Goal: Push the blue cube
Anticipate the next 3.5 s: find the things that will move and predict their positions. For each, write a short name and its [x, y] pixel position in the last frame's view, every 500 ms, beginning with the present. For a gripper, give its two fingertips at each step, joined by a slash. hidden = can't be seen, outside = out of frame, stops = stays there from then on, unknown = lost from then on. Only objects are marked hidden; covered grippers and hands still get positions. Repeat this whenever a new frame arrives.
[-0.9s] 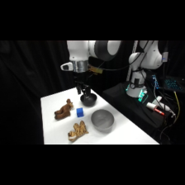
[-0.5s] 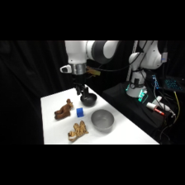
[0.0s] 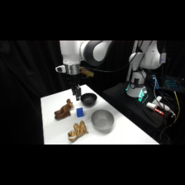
black robot gripper: [74, 95]/[78, 100] [72, 96]/[74, 99] [74, 99]/[74, 101] [75, 102]/[76, 103] [77, 105]/[77, 106] [78, 107]/[79, 109] [79, 109]/[79, 110] [79, 109]/[79, 110]

